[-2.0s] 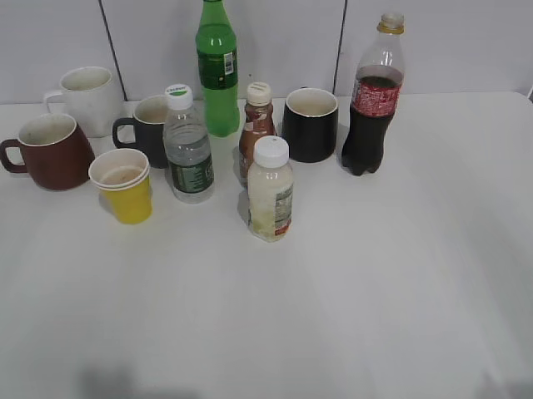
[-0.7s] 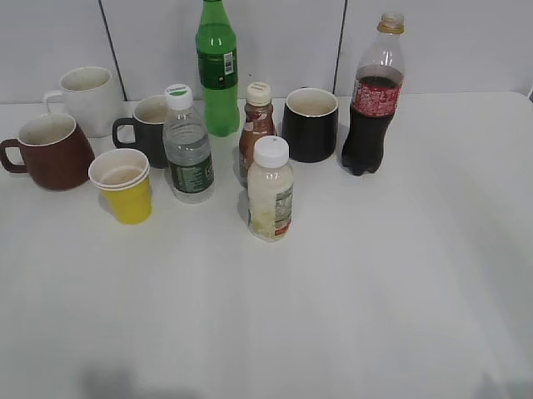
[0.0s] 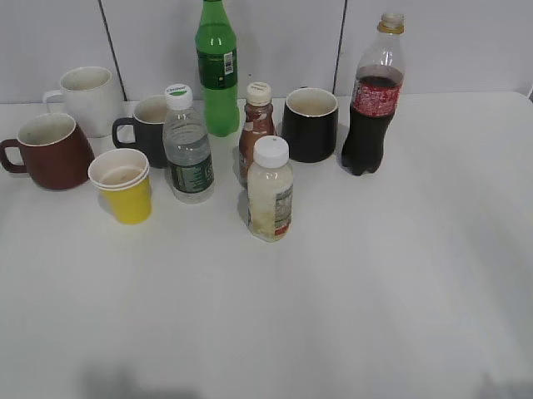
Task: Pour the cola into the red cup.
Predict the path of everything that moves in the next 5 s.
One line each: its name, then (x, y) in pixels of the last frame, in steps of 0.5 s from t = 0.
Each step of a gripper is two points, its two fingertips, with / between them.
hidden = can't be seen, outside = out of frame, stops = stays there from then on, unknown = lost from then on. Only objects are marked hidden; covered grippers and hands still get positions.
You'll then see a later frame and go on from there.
dark red mug: (52, 152) (52, 152) (52, 152) (53, 152) (54, 152) (53, 153) (37, 109) (36, 64) (66, 49) (87, 35) (88, 49)
robot's left gripper: outside outside outside outside/(10, 158) (7, 146)/(28, 149) (20, 143)/(25, 144) outside/(1, 106) outside (38, 25)/(42, 27) outside (34, 8)/(38, 10)
robot's right gripper: outside outside outside outside outside outside outside outside (397, 127)/(444, 116) (361, 103)/(402, 93) (350, 97)/(377, 91)

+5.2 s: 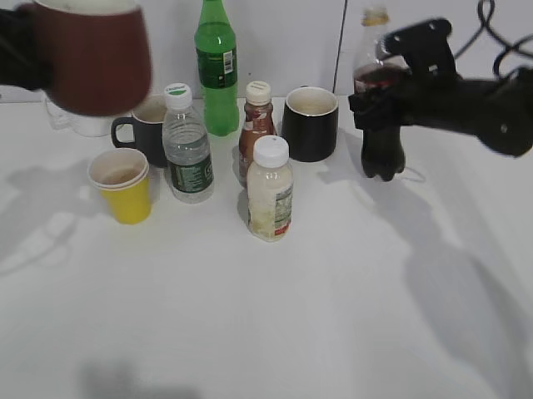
dark red mug: (90, 56) (131, 78) (172, 101) (212, 123) (214, 124) (214, 124) (214, 124) (214, 124) (214, 124) (214, 124) (209, 101)
cola bottle with red label: (380, 98) (358, 79) (337, 60) (316, 41) (315, 34) (315, 29) (315, 26) (315, 24) stops
robot's left gripper: (47, 26)/(51, 28) (144, 88)/(147, 89) (170, 90)/(173, 92) (179, 94)/(182, 96) (179, 94)/(182, 96) (179, 94)/(182, 95) (179, 93)/(182, 95) (179, 93)/(182, 95) (179, 93)/(182, 95) (179, 93)/(182, 95) (181, 87)/(184, 89)
robot's right gripper: (353, 101)/(380, 89) (315, 61)/(337, 25) (301, 67)/(308, 21) (296, 54)/(297, 5) (296, 49)/(293, 0) (295, 47)/outside (292, 41)/outside (293, 41)/outside (293, 40)/outside (293, 40)/outside (295, 38)/outside

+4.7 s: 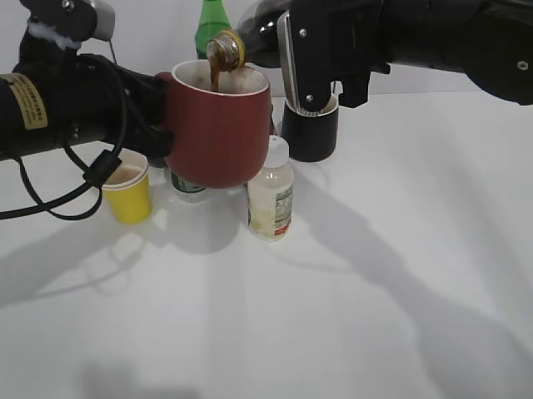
dark red mug: (214, 124) (199, 83) (45, 42) (29, 110) (41, 133) (53, 155) stops
cola bottle with red label: (315, 24) (316, 19) (400, 25) (408, 63) (408, 61) (408, 60) (410, 73) (411, 85) (407, 98) (401, 112) (396, 124)
robot's left gripper: (179, 93)/(182, 95) (164, 51)/(167, 52) outside/(3, 22) outside (23, 143)/(25, 144) (19, 143)/(30, 145) (9, 146)/(24, 147) outside/(11, 155) outside outside outside
robot's right gripper: (293, 40)/outside (292, 36)/outside (373, 14)/(408, 0) (377, 59)/(411, 46) (377, 55)/(410, 43) (377, 55)/(410, 44) (376, 56)/(410, 45) (381, 59)/(414, 52) (369, 115)/(398, 108) (363, 111)/(407, 95) (441, 8)/outside

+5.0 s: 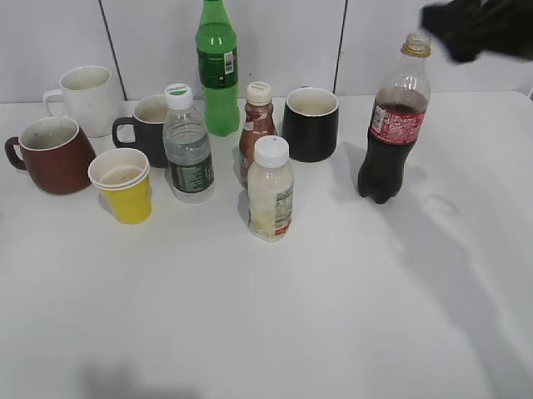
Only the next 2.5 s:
robot's right gripper: (431, 17)/(490, 4) (523, 120)/outside outside outside outside outside

